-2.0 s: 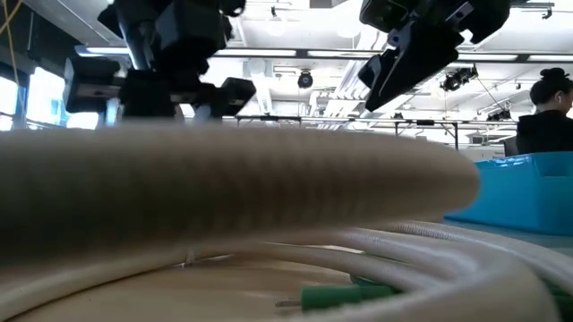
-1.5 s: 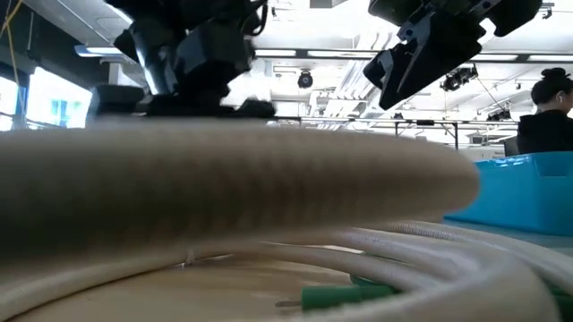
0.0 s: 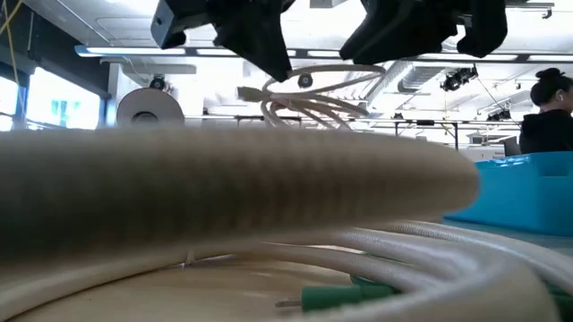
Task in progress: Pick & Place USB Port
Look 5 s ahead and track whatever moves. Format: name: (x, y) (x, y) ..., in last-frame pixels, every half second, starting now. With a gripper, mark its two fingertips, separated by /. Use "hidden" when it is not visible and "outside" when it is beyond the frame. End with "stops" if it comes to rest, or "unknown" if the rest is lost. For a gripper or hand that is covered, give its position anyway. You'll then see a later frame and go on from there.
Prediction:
beige coiled USB cable: (312, 101) (308, 105) (312, 96) (315, 86) (314, 86) (313, 87) (318, 84) (323, 82) (329, 87) (342, 101) (379, 93)
robot's left gripper: (284, 77)/(284, 77) (279, 80)/(279, 80) (288, 61)/(288, 61) (299, 41)/(299, 41) (297, 43)/(297, 43) (295, 45)/(295, 45) (296, 44)/(296, 44) (297, 44)/(295, 45) (301, 42)/(293, 47) (301, 17)/(292, 26) (277, 12)/(269, 23)
robot's right gripper: (355, 61)/(342, 55) (361, 59)/(345, 54) (352, 82)/(338, 81) (341, 127)/(327, 122) (337, 124)/(327, 120) (336, 115)/(329, 111) (349, 76)/(341, 74) (347, 78)/(346, 78) (352, 84)/(351, 84) (359, 98)/(359, 97) (384, 94)/(384, 94)

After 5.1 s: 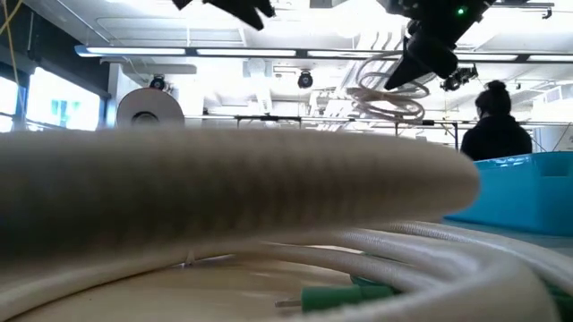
beige coiled USB cable: (388, 90) (417, 124) (417, 161) (416, 163) stops
robot's left gripper: (268, 18)/(260, 29) (237, 38)/(228, 47) (233, 41)/(224, 50) (233, 41)/(223, 50) (231, 44)/(221, 52) (217, 68)/(204, 76) (118, 109)/(89, 103) outside outside outside outside
robot's right gripper: (387, 89)/(387, 89) (402, 127)/(402, 127) (407, 167)/(407, 167) (405, 176)/(406, 174) (400, 173)/(402, 170) (397, 120)/(399, 123) (392, 86)/(391, 93) (388, 72)/(384, 80) (377, 59)/(372, 68) (387, 45)/(378, 57) (392, 39)/(380, 51)

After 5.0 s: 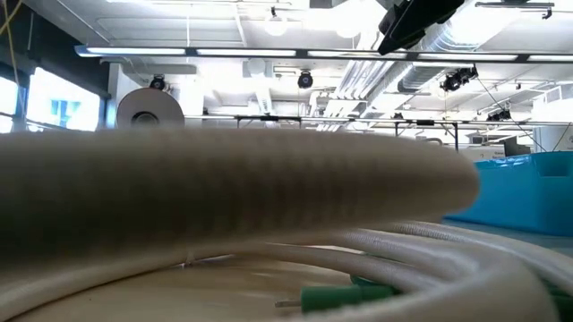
robot's left gripper: outside outside outside outside outside (58, 138)/(53, 139) outside outside outside outside outside
robot's right gripper: (392, 39)/(380, 51) (385, 33)/(374, 45) (381, 30)/(371, 42) (381, 30)/(371, 42) (381, 33)/(371, 46) outside outside outside outside outside outside

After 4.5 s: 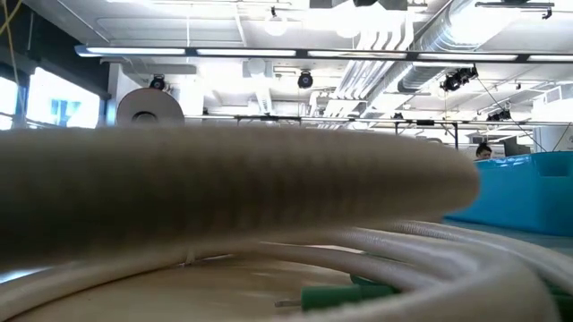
red coiled USB cable: hidden hidden hidden hidden (227, 1) (226, 2) (224, 3) (247, 9) (304, 24) (386, 52) (465, 84)
robot's right gripper: outside outside outside outside outside outside outside outside (307, 9)/(307, 7) (385, 33)/(385, 33) (456, 55)/(455, 57)

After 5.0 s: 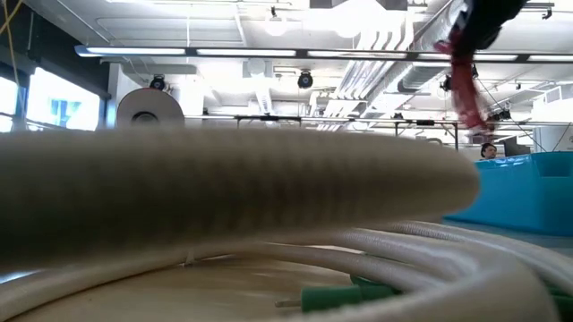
red coiled USB cable: (465, 84) (493, 97) (522, 111) (519, 136) (488, 161) stops
beige braided cable bundle: hidden hidden hidden hidden hidden hidden hidden hidden hidden (260, 106) (290, 76)
robot's left gripper: outside outside outside (235, 1)/(224, 13) (224, 5)/(210, 14) (169, 43)/(145, 42) (150, 138)/(117, 141) (138, 195)/(104, 197) (135, 222)/(124, 225) (221, 170)/(219, 173) (293, 50)/(291, 51)
robot's right gripper: (456, 55)/(455, 57) (515, 59)/(514, 62) (523, 105)/(522, 107) (542, 109)/(535, 115) (507, 115)/(494, 122) (437, 53)/(410, 73) (456, 34)/(418, 56) (473, 23)/(429, 48) (469, 19)/(426, 44) (483, 9)/(433, 36) outside

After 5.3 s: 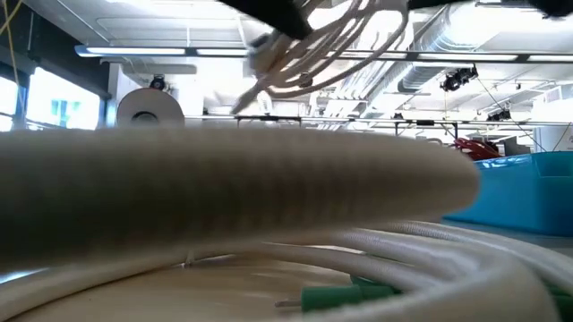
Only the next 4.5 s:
beige braided cable bundle: (321, 46) (321, 54) (321, 62) (332, 59) (366, 74) (405, 106) (421, 148) (424, 166) (424, 164) hidden
robot's left gripper: (304, 28)/(301, 27) (302, 29)/(299, 28) (310, 26)/(298, 25) outside outside outside outside outside outside outside
robot's right gripper: (409, 3)/outside (382, 32)/(365, 8) (360, 8)/(358, 3) (364, 19)/(362, 15) (386, 51)/(386, 47) (411, 81)/(411, 79) (431, 138)/(429, 137) (435, 163)/(432, 159) (437, 160)/(428, 144) (430, 100)/(419, 100)

